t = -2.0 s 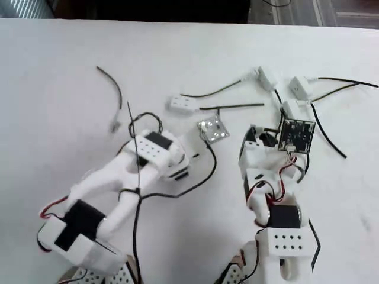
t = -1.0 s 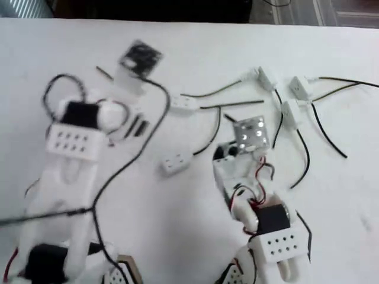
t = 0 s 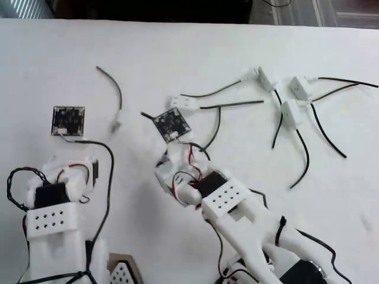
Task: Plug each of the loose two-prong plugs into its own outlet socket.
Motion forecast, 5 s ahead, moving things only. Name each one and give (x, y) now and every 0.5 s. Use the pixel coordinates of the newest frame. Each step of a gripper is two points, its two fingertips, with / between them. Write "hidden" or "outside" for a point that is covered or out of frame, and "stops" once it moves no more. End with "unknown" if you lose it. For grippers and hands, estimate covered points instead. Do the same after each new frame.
white two-prong plug with black cord: hidden hidden hidden hidden hidden hidden hidden hidden hidden (189, 129) (195, 124)
white outlet socket with curved black cord: hidden hidden hidden (176, 163) (176, 163) hidden hidden hidden hidden (194, 136) (197, 134)
right gripper: (164, 158)/(175, 151) (168, 156)/(179, 150) (169, 162)/(180, 154) (172, 167)/(195, 152) (182, 175)/(214, 133) (171, 168)/(195, 146) (166, 163)/(186, 150) (172, 154)/(191, 143) (197, 140)/(215, 129) (205, 147)/(223, 134) (204, 152)/(221, 137)

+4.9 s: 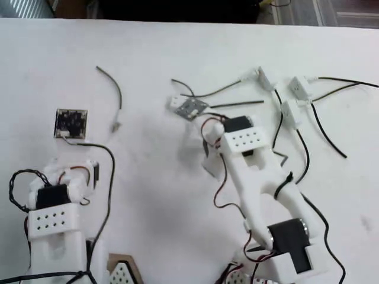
white two-prong plug with black cord: (195, 124) hidden hidden (253, 94) (306, 85) (321, 102) (321, 111) (317, 113) stops
white outlet socket with curved black cord: (197, 134) hidden hidden hidden hidden hidden hidden (310, 122) stops
left gripper: (84, 170)/(96, 173) (84, 170)/(96, 173) (84, 170)/(96, 173) (84, 170)/(96, 173) (84, 170)/(96, 173) (84, 171)/(96, 174) (89, 165)/(101, 169) (98, 151)/(111, 157) (148, 130)/(156, 143) (174, 111)/(179, 125) (175, 111)/(181, 127)
right gripper: (205, 152)/(223, 137) (197, 150)/(215, 137) (200, 143)/(219, 131) (236, 129)/(256, 119) (287, 120)/(308, 113) (295, 124)/(320, 119) (277, 123)/(309, 120) (246, 128)/(275, 125) (251, 139)/(266, 141) stops

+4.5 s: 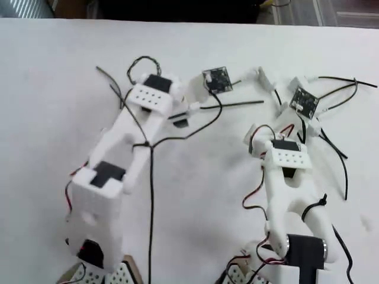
white outlet socket with straight black cord: (184, 104) (184, 104) (184, 104) (184, 104) (184, 104) (183, 107) (178, 119) (176, 126) (178, 130) (182, 140) (180, 152)
left gripper: (174, 111)/(179, 125) (175, 111)/(181, 127) (177, 110)/(183, 129) (179, 108)/(184, 128) (180, 101)/(185, 115) (179, 103)/(184, 118) (174, 113)/(178, 128) (172, 120)/(177, 142) (172, 122)/(178, 144) (176, 132)/(181, 152) (175, 142)/(181, 160)

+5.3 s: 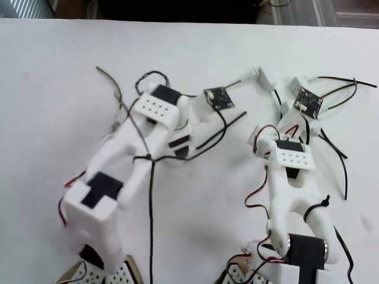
white two-prong plug with black cord: (117, 120) (117, 120) (117, 120) (117, 120) hidden hidden (151, 144) stops
left gripper: (174, 141)/(181, 157) (117, 120)/(129, 130) (99, 110)/(113, 118) (109, 113)/(125, 122) (114, 118)/(125, 126) (129, 126)/(137, 133) (140, 128)/(154, 136) (103, 135)/(125, 143) (79, 155)/(103, 159) (80, 178)/(103, 179) (80, 182)/(102, 183)
right gripper: (255, 140)/(271, 143) (255, 140)/(271, 143) (255, 142)/(270, 144) (255, 142)/(270, 144) (255, 142)/(270, 144) (255, 142)/(270, 144) (254, 142)/(269, 144) (233, 146)/(250, 143) (191, 148)/(211, 140) (142, 148)/(165, 137) (133, 147)/(155, 135)

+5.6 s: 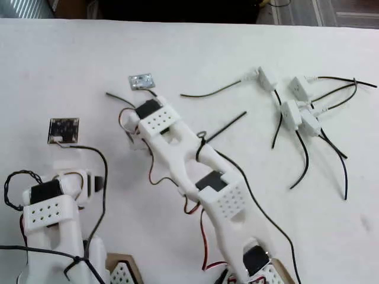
white two-prong plug with black cord: (148, 144) (146, 145) (152, 156) (152, 157) (153, 158) (153, 157) (154, 155) (165, 153) (169, 158) (175, 156) (181, 152)
left gripper: (80, 182)/(102, 183) (80, 182)/(102, 183) (80, 182)/(102, 183) (80, 182)/(102, 183) (80, 182)/(102, 183) (80, 182)/(102, 183) (80, 182)/(102, 183) (82, 168)/(106, 169) (114, 146)/(141, 147) (111, 150)/(136, 150) (97, 160)/(120, 159)
right gripper: (134, 144)/(155, 133) (135, 143)/(155, 133) (146, 160)/(159, 153) (148, 163)/(159, 156) (149, 163)/(159, 156) (149, 162)/(159, 155) (149, 161)/(160, 153) (159, 162)/(171, 155) (165, 165)/(178, 159) (169, 163)/(182, 156) (174, 159)/(187, 152)

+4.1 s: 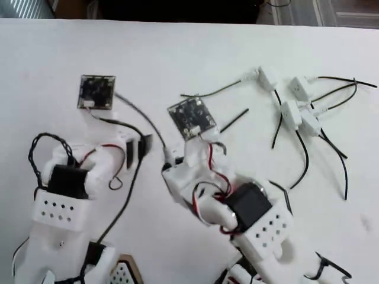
white outlet socket with straight black cord: (181, 153) (181, 153) (181, 153) (182, 153) (184, 155) (184, 156) (194, 152) (223, 134) stops
white two-prong plug with black cord: (170, 159) (176, 155) (182, 151) (186, 147) (183, 147) (180, 149) (191, 145) (223, 130) stops
left gripper: (121, 142)/(149, 142) (108, 152)/(133, 152) (95, 162)/(117, 161) (84, 170)/(104, 169) (84, 170)/(105, 169) (84, 170)/(105, 169) (84, 170)/(105, 169) (85, 170)/(105, 171) (86, 171)/(105, 172) (90, 172)/(105, 175) (97, 177)/(110, 181)
right gripper: (166, 166)/(179, 160) (170, 162)/(183, 155) (175, 158)/(188, 151) (178, 155)/(191, 147) (178, 155)/(191, 147) (175, 157)/(188, 149) (186, 152)/(199, 145) (216, 138)/(232, 131) (219, 148)/(238, 141) (225, 174)/(238, 170) (224, 182)/(235, 180)

